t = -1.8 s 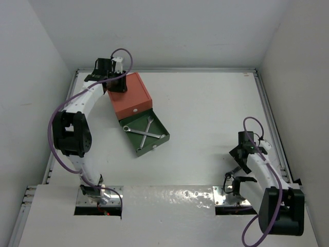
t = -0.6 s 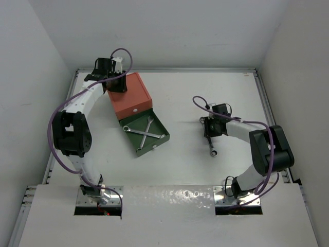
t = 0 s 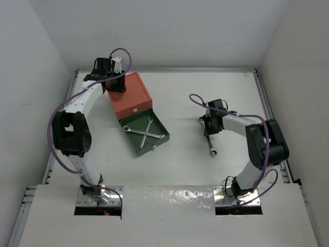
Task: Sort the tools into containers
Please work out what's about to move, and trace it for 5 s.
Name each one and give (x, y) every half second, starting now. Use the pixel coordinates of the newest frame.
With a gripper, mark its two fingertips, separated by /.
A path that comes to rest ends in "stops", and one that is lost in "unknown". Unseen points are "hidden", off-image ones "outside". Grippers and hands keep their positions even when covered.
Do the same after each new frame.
large silver ring wrench: (208, 136) (200, 126) (168, 122) (143, 123) (143, 128) (143, 129) (143, 129) (143, 130) (144, 130) (144, 127) (145, 127)
robot's right gripper: (207, 134)/(207, 134) (201, 128)/(201, 128) (157, 102)/(157, 102) (142, 123)/(142, 123) (136, 124)/(136, 119) (130, 118)/(133, 109) (136, 132)/(138, 125) (137, 128)/(138, 127) (138, 127)/(139, 126) (141, 123)/(142, 122) (143, 124)/(143, 124)

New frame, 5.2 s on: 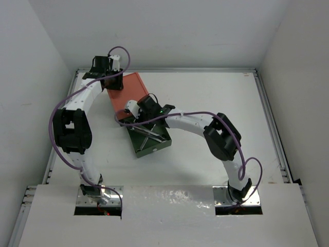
robot's right gripper: (144, 124)/(144, 124) (139, 133)/(141, 128) (142, 131)/(143, 130) (137, 127)/(140, 121) (167, 123)/(177, 119) (168, 127)/(173, 125) (164, 130)/(167, 128) (166, 132)/(166, 132) (165, 130)/(165, 130) (162, 131)/(162, 131) (161, 131)/(161, 131)

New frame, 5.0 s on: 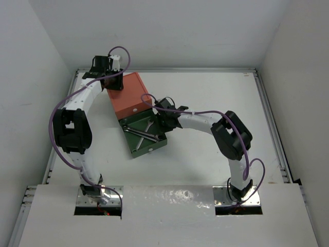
robot's right gripper: (161, 131)/(161, 131) (161, 129)/(161, 129) (160, 126)/(160, 126) (150, 119)/(156, 115) (150, 152)/(147, 143) (153, 154)/(150, 147) (147, 150)/(144, 140) (150, 149)/(148, 143) (152, 149)/(151, 145) stops

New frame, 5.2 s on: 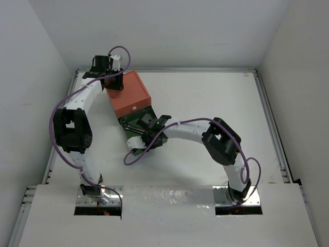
large silver ring wrench: (143, 131) (142, 129) (141, 127) (141, 126) (140, 125) (139, 122) (137, 119) (137, 118) (137, 118) (137, 117) hidden
green drawer: (143, 131) (142, 129) (141, 127) (141, 126) (140, 125) (139, 122) (137, 119) (137, 118) (137, 118) (136, 114) (132, 105)
silver combination wrench: (143, 133) (142, 131) (141, 129) (141, 128) (140, 127) (139, 125) hidden hidden (137, 120) (137, 119) hidden
robot's right gripper: (152, 146)/(152, 146) (151, 145)/(151, 144) (147, 141)/(147, 140) (147, 142)/(146, 141) (147, 141)/(147, 140) (145, 136)/(143, 132) (141, 128)/(138, 117) (134, 119)/(134, 119) (139, 138)/(139, 138) (136, 126)/(136, 126) (133, 117)/(133, 117)

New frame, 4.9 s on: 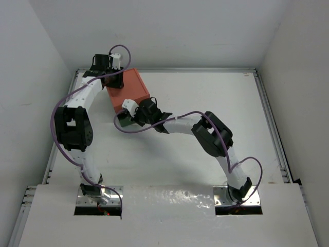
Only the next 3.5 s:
green drawer: (132, 106) (131, 102) (130, 99) stops
robot's left gripper: (119, 85)/(123, 86) (119, 85)/(123, 85) (119, 84)/(123, 85) (119, 84)/(123, 85) (112, 83)/(117, 83) (76, 93)/(80, 91) (80, 95)/(85, 94) unknown
robot's right gripper: (132, 117)/(132, 117) (134, 116)/(134, 116) (133, 109)/(133, 109) (144, 114)/(145, 111) (208, 97)/(223, 98) (223, 106)/(240, 110) (224, 108)/(242, 112) unknown

